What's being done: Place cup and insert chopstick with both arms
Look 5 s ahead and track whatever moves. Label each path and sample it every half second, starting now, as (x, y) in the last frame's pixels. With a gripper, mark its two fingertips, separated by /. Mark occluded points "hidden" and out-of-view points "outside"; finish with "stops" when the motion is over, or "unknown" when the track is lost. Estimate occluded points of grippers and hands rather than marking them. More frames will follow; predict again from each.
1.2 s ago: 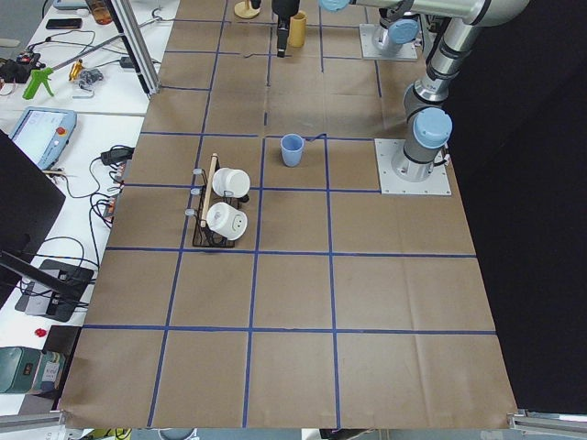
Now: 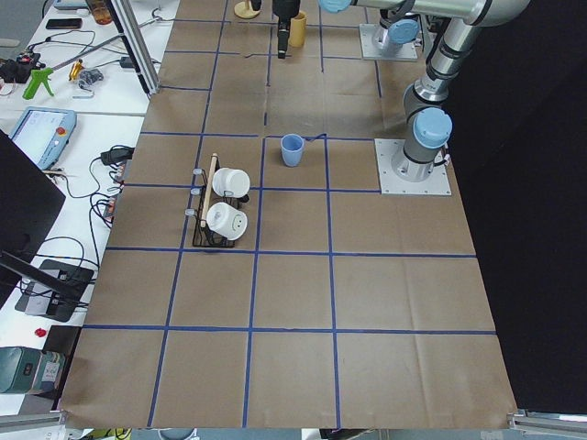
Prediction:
light blue cup: (292, 150) (292, 150) (292, 150) (292, 150) (291, 149) (286, 139) (277, 115) (269, 90) (265, 79) stops
right gripper: (282, 59)/(282, 55) (287, 94)/(287, 89) (292, 129)/(292, 123) (290, 140)/(290, 133) (288, 145)/(288, 139) (285, 134)/(285, 129) (276, 109)/(276, 104) (268, 84)/(268, 79) (265, 70)/(265, 66) (266, 66)/(266, 62) (273, 57)/(273, 52)

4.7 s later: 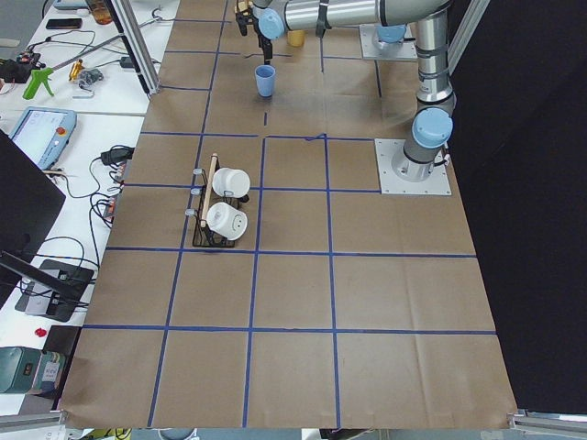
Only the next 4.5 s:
pink chopstick: hidden hidden hidden (266, 30) (261, 39) (256, 52) (258, 62) (257, 67) stops
right gripper: (267, 64)/(267, 60) (279, 49)/(279, 45) (281, 49)/(281, 46) (277, 57)/(277, 54) (278, 61)/(278, 57) (281, 61)/(281, 57) stops
left gripper: outside outside outside (256, 9)/(258, 7) (250, 18)/(252, 16) (243, 33)/(245, 30) (246, 45)/(248, 42) (244, 50)/(246, 46) outside outside

